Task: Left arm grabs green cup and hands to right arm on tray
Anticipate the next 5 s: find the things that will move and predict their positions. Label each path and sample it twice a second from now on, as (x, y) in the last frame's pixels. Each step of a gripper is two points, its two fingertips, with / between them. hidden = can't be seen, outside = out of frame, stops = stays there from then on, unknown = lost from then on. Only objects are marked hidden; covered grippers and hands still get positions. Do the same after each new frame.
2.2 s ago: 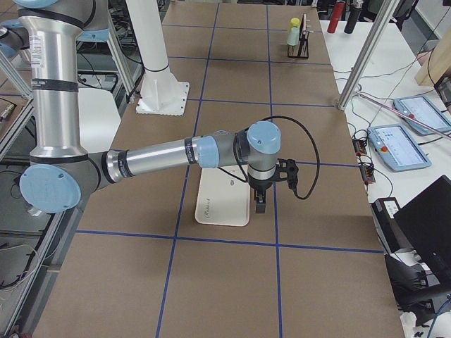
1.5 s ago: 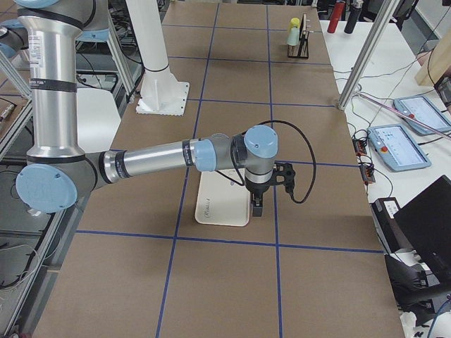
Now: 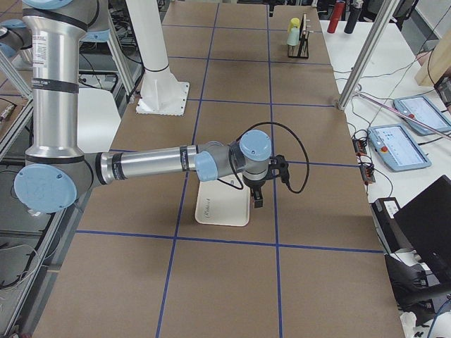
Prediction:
pale green cup: (293, 37) (293, 37) (293, 37) (293, 37) (293, 37) (293, 37) (293, 37) (295, 35) (296, 33) (293, 27) (289, 21)
robot's left gripper: (270, 12)/(269, 18) (281, 22)/(280, 29) (283, 29)/(285, 36) (286, 30)/(288, 38) (287, 30)/(289, 38) (288, 31)/(291, 39) (290, 31)/(292, 39) (291, 31)/(293, 38) (294, 30)/(296, 35) (297, 21)/(300, 27) (288, 14)/(291, 19)

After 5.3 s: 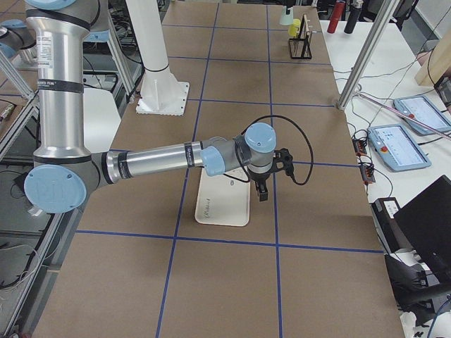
pale green cup: (286, 16) (280, 19) (277, 25) (274, 30) (275, 26) (269, 22) (259, 17) (250, 14) (243, 14) (240, 15) (239, 16)
robot's left gripper: (283, 11)/(286, 15) (276, 15)/(280, 16) (269, 24)/(274, 22) (269, 30)/(275, 24) (269, 28)/(275, 18) (263, 25)/(270, 14) (253, 19)/(260, 7) (246, 17)/(253, 5) (238, 17)/(245, 5) (234, 19)/(242, 7) (233, 20)/(241, 8)
robot's right gripper: (256, 175)/(261, 196) (268, 149)/(271, 169) (273, 115)/(275, 135) (272, 92)/(270, 112) (269, 75)/(266, 95) (263, 54)/(258, 74) (255, 35)/(248, 55) (245, 26)/(238, 45) (240, 23)/(234, 42) (236, 20)/(231, 39) (234, 20)/(230, 36)

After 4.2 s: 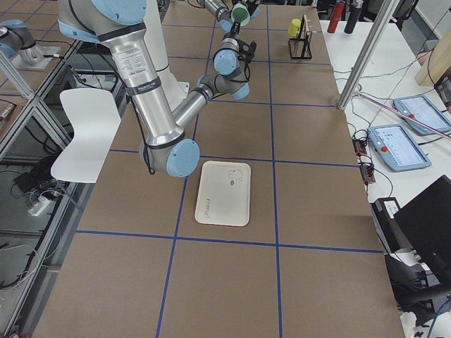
pale green cup: (240, 14) (239, 16) (239, 16) (239, 17) (236, 17) (233, 18) (235, 27) (236, 51) (237, 87) (238, 123) (235, 146)
robot's left gripper: (235, 18)/(243, 6) (234, 19)/(241, 7) (233, 20)/(241, 8) (233, 21)/(241, 9) (233, 22)/(241, 10) (232, 22)/(242, 7) (232, 21)/(243, 3) (243, 20)/(253, 3) (251, 19)/(259, 7) (256, 17)/(264, 8) (261, 20)/(270, 13)
robot's right gripper: (238, 22)/(232, 40) (235, 20)/(229, 38) (234, 20)/(230, 35) (233, 21)/(231, 30) (233, 23)/(231, 29) (230, 26)/(230, 27) (230, 32)/(230, 32) (234, 57)/(234, 57) (236, 92)/(236, 92) (237, 129)/(237, 130) (233, 160)/(233, 161)

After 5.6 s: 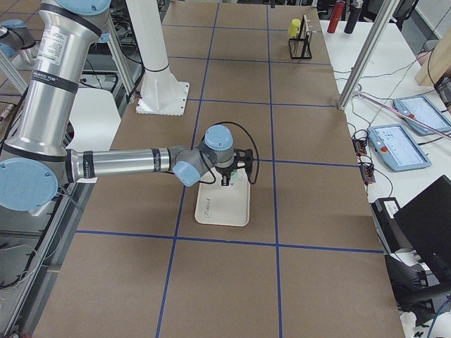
pale green cup: (232, 176) (231, 179) (229, 183) (229, 185) (228, 187) stops
robot's left gripper: (272, 9)/(281, 4) (275, 7)/(283, 2) (274, 6)/(282, 1) (274, 5)/(282, 1) (274, 5)/(282, 0) (275, 4)/outside outside outside outside outside outside
robot's right gripper: (228, 178)/(228, 178) (225, 185)/(225, 185) (231, 186)/(231, 187) (229, 189)/(229, 189) (230, 192)/(230, 194) (234, 178)/(235, 192) (250, 163)/(250, 184) (259, 160)/(259, 181) (262, 162)/(263, 184) (269, 164)/(271, 186) (267, 169)/(269, 191)

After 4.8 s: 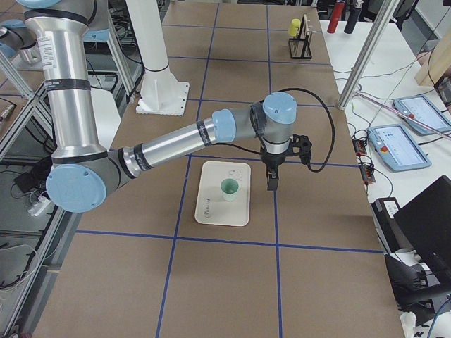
robot's right gripper: (269, 167)/(270, 189) (265, 172)/(266, 194) (264, 176)/(264, 198) (263, 181)/(262, 203) (261, 186)/(260, 208) (261, 185)/(260, 207) (262, 185)/(261, 207) (263, 185)/(262, 208) (262, 184)/(261, 207) (262, 183)/(260, 205) (261, 181)/(260, 203)

